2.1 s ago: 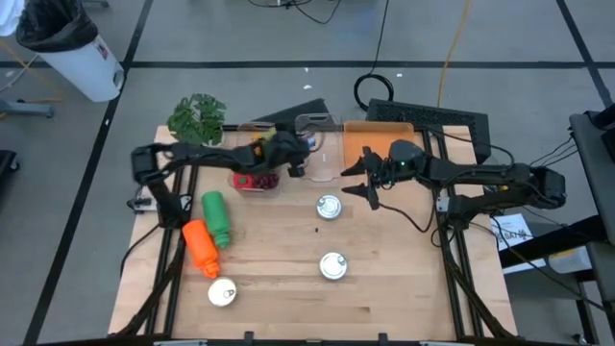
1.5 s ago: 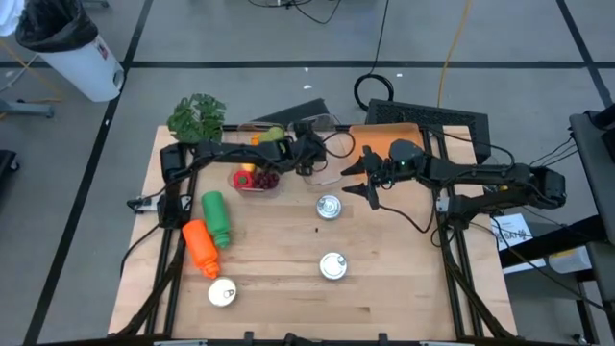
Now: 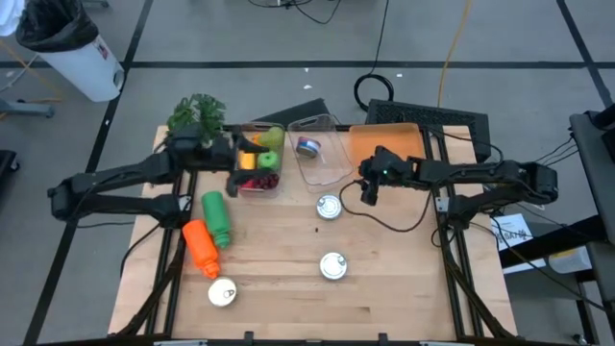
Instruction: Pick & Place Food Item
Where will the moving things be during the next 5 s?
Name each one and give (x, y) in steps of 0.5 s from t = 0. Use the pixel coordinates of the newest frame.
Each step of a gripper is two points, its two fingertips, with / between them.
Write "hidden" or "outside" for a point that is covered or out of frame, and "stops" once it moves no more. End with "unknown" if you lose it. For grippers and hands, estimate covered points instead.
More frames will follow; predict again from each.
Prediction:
silver pull-tab can: (329, 207) (329, 207) (329, 207) (329, 207) (329, 207) (329, 207) (333, 211) (344, 222) (354, 233) (357, 235) (360, 234)
robot's left gripper: (269, 150)/(268, 170) (257, 156)/(254, 176) (257, 157)/(255, 177) (264, 163)/(262, 181) (262, 173)/(259, 192) (262, 167)/(261, 186) stops
robot's right gripper: (351, 177)/(355, 166) (341, 182)/(344, 170) (335, 197)/(337, 185) (333, 210)/(334, 198) (331, 206)/(337, 196) (337, 202)/(347, 193) (340, 210)/(349, 202) (360, 226)/(369, 218) (364, 223)/(373, 215) (367, 227)/(376, 219) (376, 222)/(385, 215)

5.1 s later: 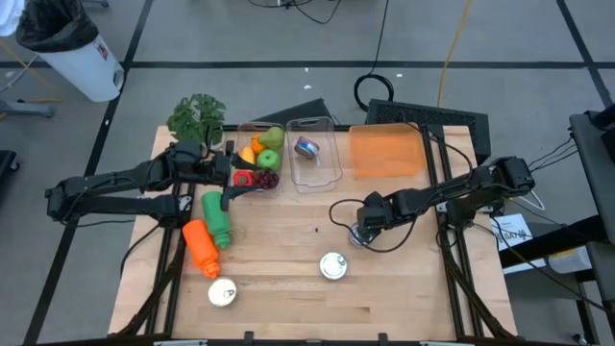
silver pull-tab can: (360, 234) (371, 226) (373, 224) (375, 222) (378, 219) (380, 216) (378, 208) (376, 200) (377, 196) stops
robot's left gripper: (262, 168)/(261, 186) (262, 168)/(261, 186) (262, 168)/(261, 186) (270, 170)/(270, 187) (281, 173)/(280, 189) stops
robot's right gripper: (377, 222)/(386, 214) (380, 218)/(389, 211) (384, 216)/(393, 209) (387, 215)/(396, 208) (391, 212)/(401, 205) (394, 208)/(404, 201) (388, 199)/(399, 194) (370, 206)/(381, 200) (364, 203)/(375, 198) (364, 196)/(375, 192) (372, 202)/(384, 198)

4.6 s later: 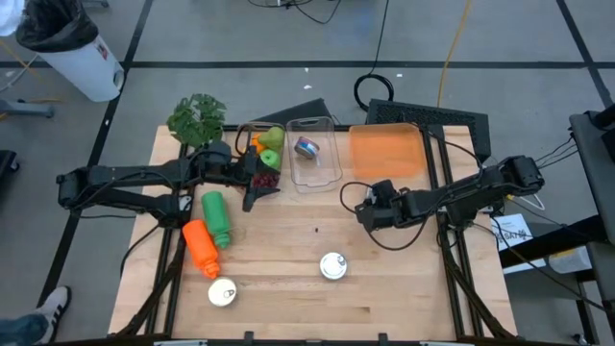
silver pull-tab can: (377, 194) (376, 193) (376, 192) (368, 191) (338, 190) (330, 188) (324, 189) (318, 180) (304, 153) (306, 161) (307, 171)
robot's left gripper: (281, 173)/(280, 189) (281, 173)/(280, 189) (281, 173)/(280, 189) (281, 173)/(281, 189) (299, 174)/(298, 191) (317, 180)/(316, 196) (319, 175)/(319, 196) (318, 178)/(318, 189) (299, 148)/(303, 158) (306, 159)/(308, 168) (308, 163)/(309, 172)
robot's right gripper: (364, 196)/(375, 192) (372, 202)/(383, 197) (369, 197)/(380, 192) (368, 197)/(374, 193) (339, 192)/(342, 183) (332, 189)/(333, 180) (325, 191)/(325, 181) (324, 191)/(324, 180) (334, 186)/(338, 168) stops

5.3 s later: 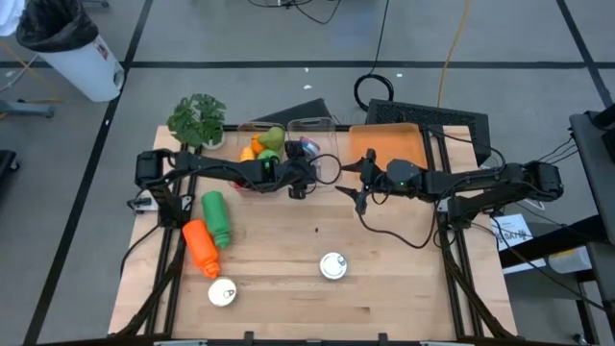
silver pull-tab can: (333, 266) (333, 266) (333, 266) (333, 266) (334, 265) (337, 259) (339, 254) stops
robot's left gripper: (308, 158)/(309, 176) (304, 149)/(310, 172) (278, 163)/(280, 188) (257, 178)/(255, 203) (257, 178)/(256, 203) (258, 178)/(255, 203) (257, 178)/(255, 202) (256, 173)/(254, 197) (256, 174)/(254, 198) (257, 175)/(255, 198) (263, 178)/(262, 200)
robot's right gripper: (334, 182)/(339, 165) (334, 183)/(339, 166) (336, 191)/(339, 173) (335, 240)/(335, 222) (333, 253)/(334, 237) (334, 239)/(339, 225) (345, 239)/(350, 224) (347, 245)/(354, 232) stops

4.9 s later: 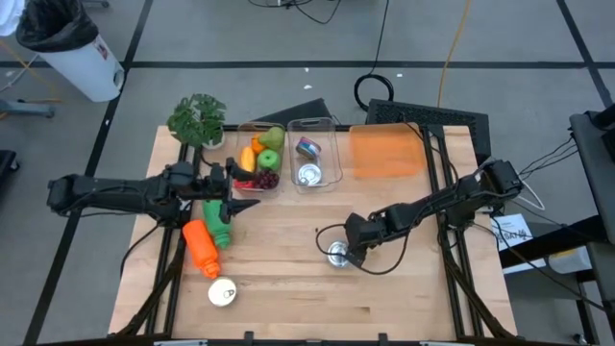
silver pull-tab can: (339, 254) (347, 249) (350, 247) (353, 244) (355, 239) (359, 232) (360, 223) (355, 215) (349, 215) (346, 217) (347, 235)
robot's right gripper: (348, 249)/(355, 237) (356, 242)/(364, 232) (357, 240)/(365, 229) (363, 228)/(374, 219) (374, 227)/(385, 218) (385, 232)/(396, 223) (388, 229)/(399, 220) (367, 216)/(377, 206) (351, 227)/(359, 216) (340, 232)/(344, 218) (340, 259)/(342, 246)

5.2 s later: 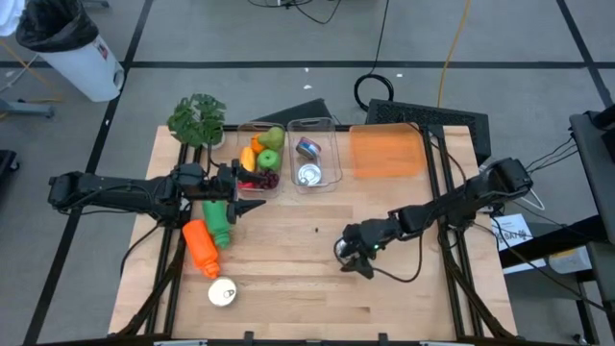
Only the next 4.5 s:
silver pull-tab can: (348, 247) (348, 247) (348, 247) (348, 246) (350, 243) (354, 238) (362, 231) (365, 221) (365, 209) (364, 199)
robot's right gripper: (340, 270)/(339, 258) (349, 240)/(353, 226) (353, 234)/(357, 221) (353, 237)/(357, 223) (358, 228)/(364, 216) (357, 225)/(364, 213) (368, 219)/(375, 207) (379, 215)/(387, 203) (372, 214)/(381, 203) (360, 219)/(365, 205)

